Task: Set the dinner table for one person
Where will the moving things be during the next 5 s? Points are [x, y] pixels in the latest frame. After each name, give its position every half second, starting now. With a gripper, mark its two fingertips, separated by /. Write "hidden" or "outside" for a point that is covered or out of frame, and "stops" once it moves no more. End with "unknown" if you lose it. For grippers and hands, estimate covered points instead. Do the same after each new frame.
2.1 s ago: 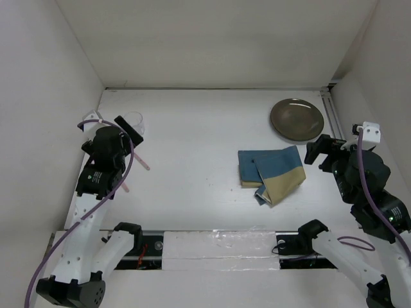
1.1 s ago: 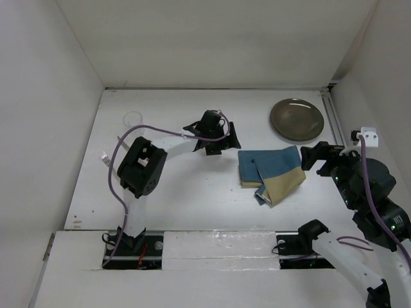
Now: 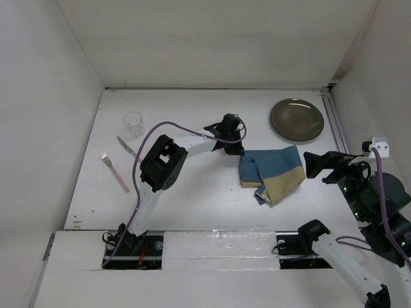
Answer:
blue and tan placemat: [271, 173] [264, 170] [244, 154] [240, 158] [238, 160] [235, 153] [237, 138] [238, 129] [231, 132] [223, 133] [219, 127]
robot's left gripper: [243, 153]/[244, 153] [238, 155]/[239, 154] [230, 125]/[231, 125] [225, 136]/[225, 136] [224, 136]/[225, 136] [223, 136]/[224, 135] [208, 106]/[209, 106] [174, 96]/[175, 96] [165, 101]/[166, 100] [178, 96]/[179, 95] [169, 91]/[170, 91]
robot's right gripper: [306, 150]/[333, 150] [276, 155]/[299, 152] [250, 156]/[270, 153] [227, 157]/[245, 151] [228, 149]/[236, 147] [235, 145]/[235, 145] [281, 117]/[281, 117] [289, 125]/[289, 125] [287, 122]/[287, 122] [270, 103]/[270, 103] [258, 93]/[258, 93]

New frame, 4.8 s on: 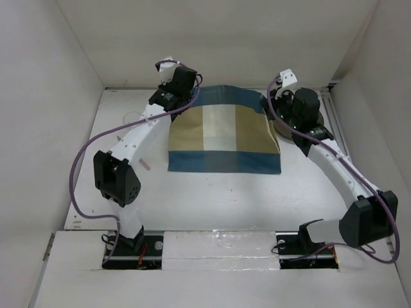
blue and tan placemat: [223, 131] [213, 123] [210, 127] [210, 128] [210, 127] [213, 126] [215, 122] stops
robot's left gripper: [177, 96]/[178, 95] [167, 84]/[168, 84] [158, 88]/[179, 77] [170, 131]/[189, 121] [169, 141]/[188, 133] [172, 137]/[191, 130] [175, 135]/[193, 126] [176, 134]/[194, 126] [177, 125]/[196, 116] [143, 99]/[165, 84] [114, 132]/[137, 116]
robot's right gripper: [261, 101]/[261, 101] [250, 94]/[253, 93] [241, 87]/[263, 84] [232, 127]/[250, 124] [232, 128]/[250, 125] [239, 128]/[257, 126] [241, 123]/[258, 121] [240, 123]/[258, 121] [244, 111]/[263, 109] [300, 109]/[319, 116] [313, 126]/[328, 138]

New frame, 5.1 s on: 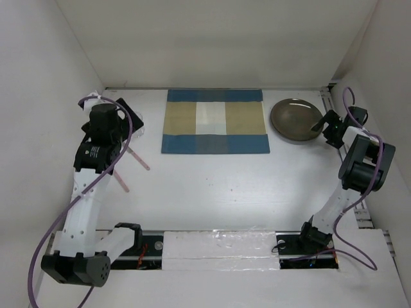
dark brown plate: [297, 119] [295, 119] [289, 116] [288, 114] [264, 102] [218, 102] [212, 111] [217, 110] stops
robot's left gripper: [113, 133]/[135, 117] [114, 129]/[137, 114] [116, 128]/[139, 114] [119, 128]/[142, 115] [122, 129]/[145, 116] stops
robot's right gripper: [312, 129]/[326, 141] [311, 123]/[318, 129] [312, 123]/[312, 123] [310, 119]/[310, 119] [286, 106]/[287, 106] [238, 105]/[238, 105] [235, 111]/[235, 112] [239, 111]/[239, 111] [238, 114]/[238, 115] [236, 108]/[238, 111] [238, 110]/[243, 116]

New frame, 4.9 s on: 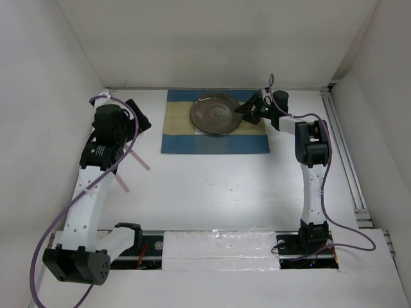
clear drinking glass: [134, 124] [134, 124] [134, 124] [134, 124] [135, 124] [173, 117] [203, 111] [206, 108] [209, 112] [230, 97] [247, 95]
robot's left gripper: [123, 131]/[146, 118] [123, 131]/[145, 118] [116, 121]/[134, 104] [120, 134]/[131, 121] [128, 130]/[129, 128] [151, 122]/[152, 121] [194, 114]/[195, 114] [196, 111]/[197, 111] [190, 111]/[199, 107] [165, 118]/[188, 108] [160, 125]/[183, 116]
robot's right gripper: [236, 110]/[241, 117] [253, 100]/[267, 107] [248, 110]/[268, 110] [244, 120]/[264, 115] [248, 120]/[267, 115] [214, 118]/[233, 110] [204, 101]/[223, 95] [212, 104]/[213, 104] [211, 113]/[212, 112] [241, 91]/[242, 91] [262, 92]/[263, 92]

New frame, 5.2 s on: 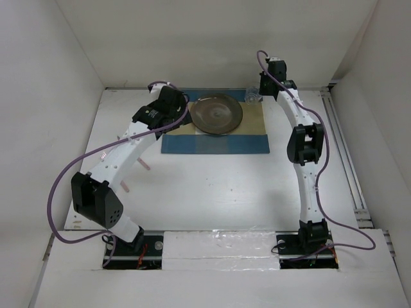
pink-handled knife: [134, 153] [134, 153] [134, 153] [134, 153] [134, 153] [136, 152] [142, 145] [178, 127] [243, 128] [260, 131] [255, 129]
robot's left gripper: [161, 127]/[184, 119] [165, 128]/[189, 120] [164, 132]/[187, 123] [132, 139]/[149, 122] [136, 159]/[151, 147] [140, 157]/[148, 150] [143, 153]/[144, 152] [184, 123]/[186, 122] [247, 133]/[248, 133] [261, 135]/[262, 135] [256, 133]/[257, 132]
robot's right gripper: [261, 91]/[262, 91] [256, 89]/[264, 89] [256, 80]/[275, 80] [262, 76]/[287, 73] [236, 136]/[256, 129] [232, 138]/[251, 130] [232, 138]/[251, 130] [249, 130]/[270, 124] [273, 125]/[296, 121] [272, 129]/[295, 125] [272, 130]/[294, 125]

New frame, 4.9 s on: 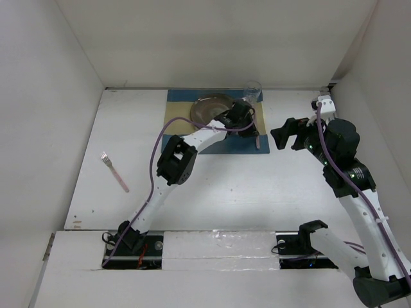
pink-handled fork: [115, 172] [115, 172] [115, 172] [115, 172] [115, 172] [115, 172] [115, 172] [115, 172] [115, 172] [115, 173] [152, 133]
robot's left gripper: [257, 134]/[258, 133] [255, 134]/[256, 133] [257, 134]/[258, 134] [257, 135]/[258, 135] [256, 136]/[259, 134] [246, 134]/[264, 127] [147, 139]/[162, 121] [115, 179]/[128, 160] [110, 184]/[121, 167] [120, 176]/[121, 175] [143, 141]/[144, 140]
robot's right gripper: [272, 130]/[294, 125] [272, 130]/[295, 125] [272, 130]/[295, 125] [271, 132]/[293, 127] [271, 133]/[293, 128] [271, 133]/[293, 127] [268, 135]/[289, 130] [247, 142]/[264, 136] [234, 150]/[250, 141] [234, 149]/[250, 140] [240, 144]/[257, 137]

